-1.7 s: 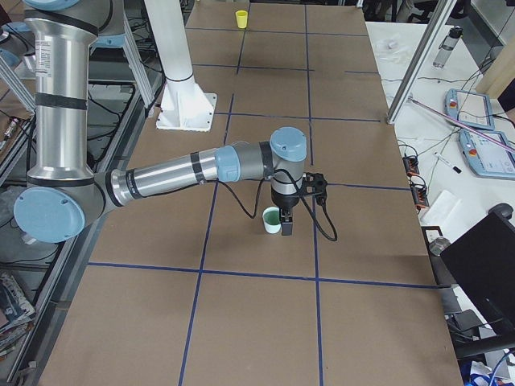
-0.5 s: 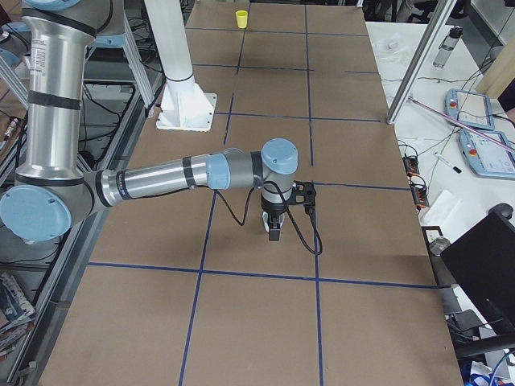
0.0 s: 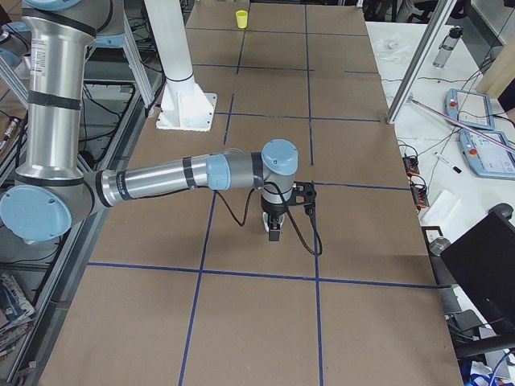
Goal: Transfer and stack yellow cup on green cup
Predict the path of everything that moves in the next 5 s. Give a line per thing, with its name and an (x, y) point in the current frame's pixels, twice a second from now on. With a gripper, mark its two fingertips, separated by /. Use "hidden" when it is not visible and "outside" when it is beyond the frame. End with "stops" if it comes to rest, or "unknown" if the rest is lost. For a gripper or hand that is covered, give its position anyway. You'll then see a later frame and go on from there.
robot's left gripper: outside (284, 0)/(280, 7) (278, 10)/(278, 18) (273, 17)/(277, 26) (266, 27)/(274, 37) (260, 26)/(272, 33) (251, 19)/(264, 23) (242, 22)/(255, 23) (238, 23)/(251, 22) (236, 21)/(249, 21) (235, 20)/(247, 20)
robot's right gripper: (272, 212)/(273, 238) (272, 209)/(273, 235) (272, 206)/(273, 231) (271, 205)/(273, 230) (270, 204)/(274, 230) (269, 203)/(273, 228) (266, 203)/(271, 228) (265, 200)/(270, 225) stops

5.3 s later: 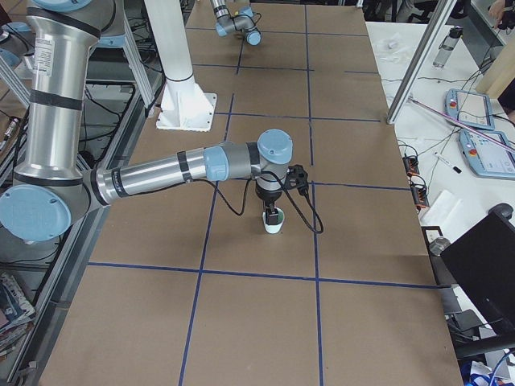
yellow cup: hidden hidden hidden hidden hidden (273, 13) (293, 19) (314, 26) (327, 31) (318, 50) (312, 62)
robot's left gripper: (233, 20)/(246, 20) (232, 19)/(245, 19) (233, 19)/(244, 18) (234, 13)/(243, 14) (249, 8)/(258, 10) (269, 8)/(278, 12) (292, 17)/(299, 23) (312, 26)/(318, 33) (326, 32)/(330, 40) (324, 51)/(323, 59) (309, 70)/(305, 77)
robot's right gripper: (263, 197)/(269, 221) (263, 197)/(269, 221) (263, 195)/(269, 219) (263, 193)/(269, 217) (263, 193)/(270, 217) (264, 192)/(271, 216) (264, 189)/(271, 213) (267, 182)/(275, 206) (272, 171)/(281, 194) (284, 143)/(292, 163) (289, 121)/(296, 140)

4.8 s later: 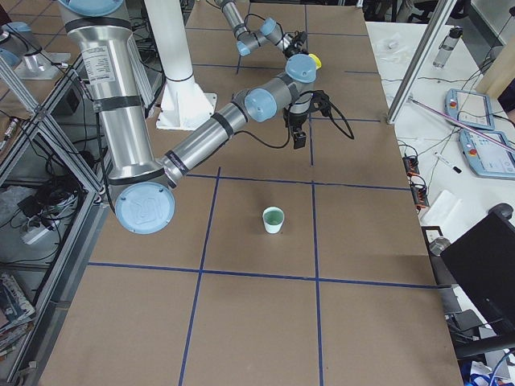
yellow cup: (312, 62) hidden hidden (274, 79) (272, 80) (270, 81) (269, 81) (268, 82) (269, 83) (269, 85) (274, 86)
robot's left gripper: (314, 65)/(310, 73) (300, 76)/(293, 82) (285, 82)/(277, 88) (282, 84)/(273, 90) (279, 85)/(269, 92) (277, 86)/(268, 93) stops
robot's right gripper: (288, 128)/(296, 147) (289, 109)/(295, 127) (284, 92)/(287, 109) (281, 79)/(282, 96) (280, 74)/(279, 91) (276, 77)/(275, 93) (273, 80)/(272, 95) (272, 82)/(271, 97) (269, 84)/(269, 95) (268, 86)/(268, 93) (268, 88)/(268, 90)

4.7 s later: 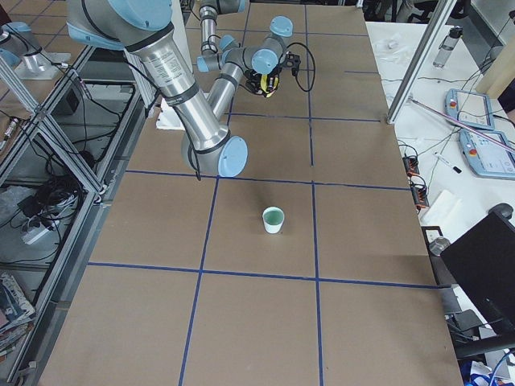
yellow cup: (270, 85) (276, 86) (282, 86) (288, 87) (301, 114) (306, 142) (294, 169) (282, 196) (279, 202) (277, 208) (275, 214)
robot's left gripper: (275, 88)/(265, 94) (276, 85)/(264, 93) (277, 83)/(264, 92) (277, 83)/(264, 92) (279, 82)/(267, 92) (286, 83)/(276, 93) (290, 87)/(281, 96) (292, 88)/(286, 97) stops
robot's right gripper: (268, 87)/(267, 92) (268, 88)/(268, 90) (269, 88)/(269, 89) (286, 92)/(286, 93) (304, 118)/(303, 119) (304, 151)/(303, 152) (289, 185)/(289, 186) (279, 201)/(279, 202) (276, 212)/(275, 213) (274, 214)/(274, 215) (274, 212)/(272, 219)

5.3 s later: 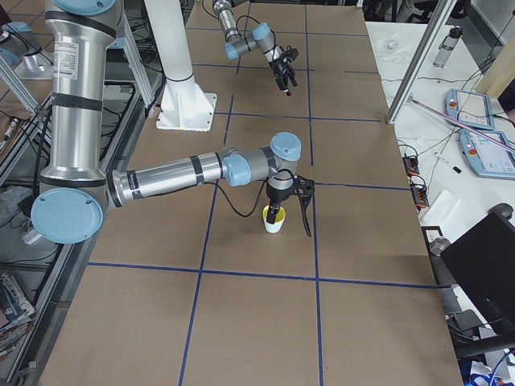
robot's left gripper: (295, 85)/(289, 94) (302, 74)/(298, 83) (313, 46)/(310, 55) (316, 11)/(310, 18) outside outside outside outside stops
robot's right gripper: (277, 206)/(272, 221) (286, 200)/(281, 222) (298, 209)/(295, 233) (299, 221)/(299, 248) (297, 223)/(297, 250) (293, 224)/(293, 251) (277, 221)/(276, 248) (274, 219)/(273, 246) (272, 219)/(272, 245) stops

